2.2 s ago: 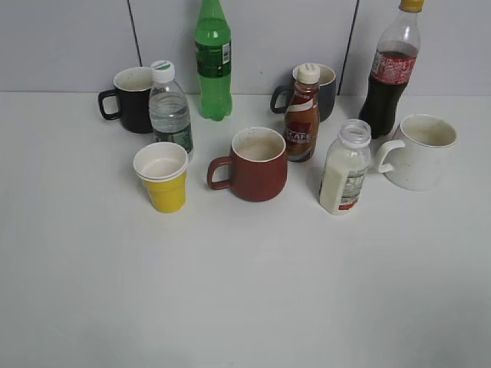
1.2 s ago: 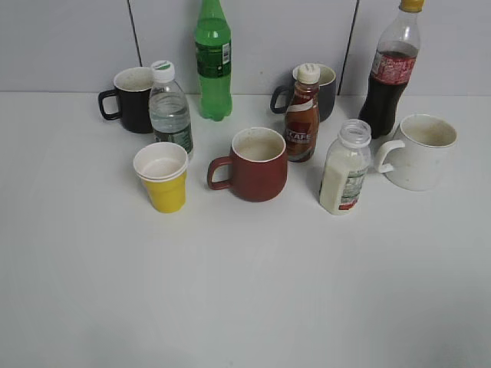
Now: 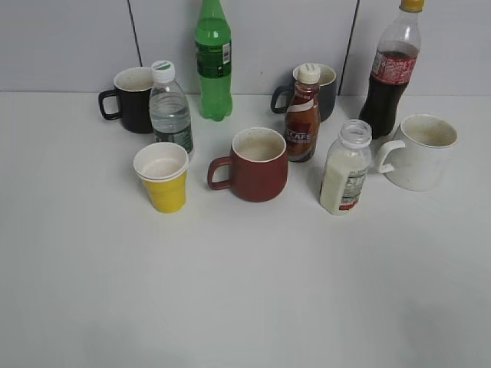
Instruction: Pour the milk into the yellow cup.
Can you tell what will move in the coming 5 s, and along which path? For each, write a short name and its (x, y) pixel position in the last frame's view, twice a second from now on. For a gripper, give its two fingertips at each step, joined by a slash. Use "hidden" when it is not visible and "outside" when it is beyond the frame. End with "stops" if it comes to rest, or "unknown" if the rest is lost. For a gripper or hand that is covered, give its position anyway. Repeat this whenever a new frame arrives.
robot's left gripper: outside outside outside (42, 142)/(82, 146) (78, 172)/(113, 184) (124, 172)/(155, 190) (145, 177)/(173, 197) (161, 173)/(187, 193) (167, 170)/(189, 186) (170, 172)/(185, 183) (170, 171)/(185, 182)
robot's right gripper: outside outside (476, 83)/outside (361, 130)/(406, 112) (352, 177)/(395, 159) (343, 200)/(383, 184) (343, 210)/(382, 195) (346, 209)/(386, 194) (346, 208)/(386, 194) (343, 193)/(383, 179) (337, 188)/(375, 175)

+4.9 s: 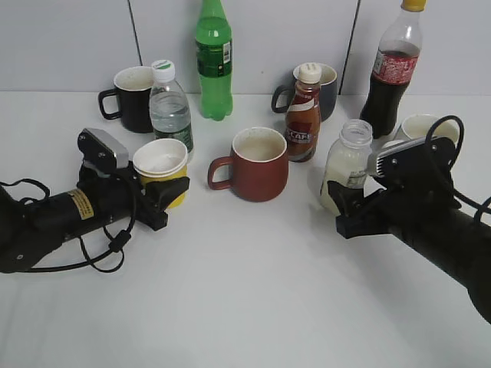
yellow paper cup: (162, 174) (159, 170) (157, 166) (155, 161) (155, 155) (155, 151) (179, 158) (203, 165) (222, 171) (225, 171) (228, 173)
clear milk bottle: (345, 168) (345, 168) (345, 167) (344, 160) (342, 149) (340, 138) (322, 126) (304, 114) (289, 105) (283, 106) (279, 105)
robot's left gripper: (170, 172)/(185, 183) (167, 165)/(182, 177) (165, 163)/(181, 174) (165, 162)/(181, 174) (165, 162)/(181, 174) (165, 146)/(181, 159) (180, 136)/(193, 149) (214, 163)/(224, 181) (237, 170)/(249, 189) (239, 170)/(250, 190) (242, 172)/(253, 193)
robot's right gripper: (336, 186)/(375, 173) (333, 195)/(369, 181) (322, 182)/(355, 167) (318, 187)/(349, 174) (322, 185)/(346, 174) (317, 160)/(341, 145) (280, 147)/(302, 125) (269, 125)/(286, 95) (272, 125)/(280, 90) (273, 117)/(276, 81) (274, 114)/(274, 78)

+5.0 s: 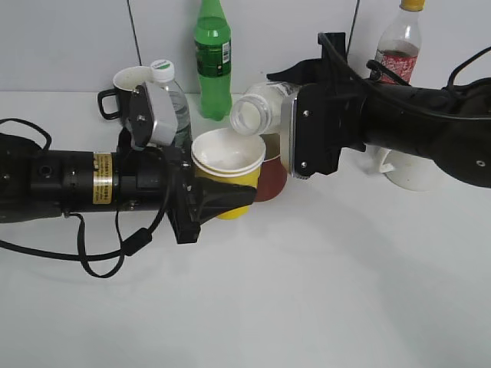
yellow paper cup: (228, 173) (229, 175) (230, 177) (231, 179) (232, 181) (233, 183) (233, 184) (233, 184) (233, 184) (232, 178) (214, 159)
clear milk bottle: (279, 105) (277, 103) (275, 100) (273, 98) (273, 98) (274, 98) (274, 97) (273, 95) (272, 93) (274, 90) (285, 76)
robot's left gripper: (242, 172)/(253, 193) (244, 176)/(254, 197) (245, 176)/(255, 198) (246, 178)/(255, 200) (248, 183)/(256, 206) (249, 184)/(257, 206) (249, 184)/(257, 207) (249, 184)/(257, 207) (249, 184)/(257, 206) (249, 182)/(257, 204) (234, 161)/(244, 179)
robot's right gripper: (274, 114)/(274, 78) (272, 109)/(271, 73) (270, 102)/(268, 66) (269, 99)/(267, 63) (270, 98)/(267, 62) (270, 97)/(267, 62) (270, 97)/(267, 62) (270, 96)/(266, 61) (268, 92)/(265, 57) (266, 92)/(266, 56) (270, 82)/(285, 47)

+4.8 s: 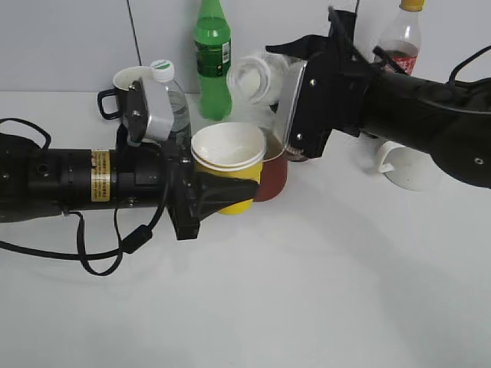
yellow paper cup: (229, 168) (182, 143) (153, 153) (152, 162) (156, 170) (158, 174) stops
clear milk bottle: (279, 87) (298, 57) (347, 102) (346, 145) (345, 155) (345, 160) (341, 164) stops
robot's left gripper: (244, 167)/(254, 187) (196, 142)/(207, 157) (163, 154)/(177, 166) (161, 165)/(175, 175) (165, 174)/(179, 184) (160, 179)/(183, 195) (154, 187)/(178, 203) (139, 189)/(165, 206) (114, 186)/(144, 199) (63, 206)/(103, 214) outside
robot's right gripper: (266, 89)/(274, 51) (281, 75)/(307, 52) (330, 133)/(357, 120) (322, 169)/(346, 158) (321, 178)/(345, 167) (323, 177)/(347, 166) (319, 181)/(343, 170) (318, 180)/(351, 166) (331, 194)/(365, 180) (358, 213)/(395, 197) (429, 252)/(478, 231)

